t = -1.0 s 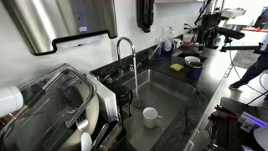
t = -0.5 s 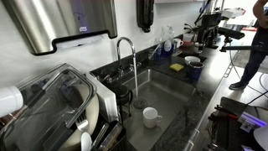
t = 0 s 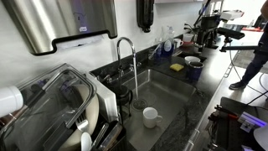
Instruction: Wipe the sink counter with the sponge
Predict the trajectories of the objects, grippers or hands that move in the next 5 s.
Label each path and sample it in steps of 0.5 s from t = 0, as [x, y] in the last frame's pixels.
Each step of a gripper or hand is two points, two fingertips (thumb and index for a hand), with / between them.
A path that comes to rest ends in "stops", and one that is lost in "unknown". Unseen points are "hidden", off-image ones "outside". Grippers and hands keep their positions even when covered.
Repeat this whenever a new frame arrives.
yellow sponge: [177, 67] [177, 67] [177, 67] [177, 67] [177, 67] [177, 67] [177, 67] [173, 66] [170, 65] [167, 64] [171, 65]
black robot gripper: [198, 51]/[205, 47] [189, 53]/[196, 49] [179, 57]/[186, 53] [175, 60]/[182, 56] [170, 64]/[177, 60] [167, 67]/[175, 63] [167, 70]/[174, 66] [166, 69]/[171, 65] [164, 67]/[168, 64] [163, 65]/[166, 63] [167, 66]/[170, 63]
human hand: outside outside outside [250, 48]/[253, 51] [247, 46]/[251, 49] [246, 45]/[250, 48] stops

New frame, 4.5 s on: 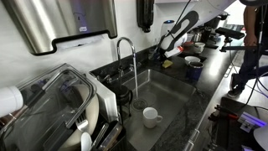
yellow sponge: [167, 64] [171, 65] [175, 65] [179, 67] [174, 69] [170, 66] [170, 63] [170, 64] [171, 66] [170, 66] [168, 65]
black robot gripper: [162, 65]/[166, 62] [166, 66]/[170, 63] [170, 67]/[174, 64] [174, 68]/[177, 65] [170, 70]/[173, 67] [166, 67]/[169, 64] [165, 64]/[169, 61] [166, 65]/[169, 63] [167, 67]/[170, 64] [166, 68]/[169, 65] [164, 67]/[167, 64]

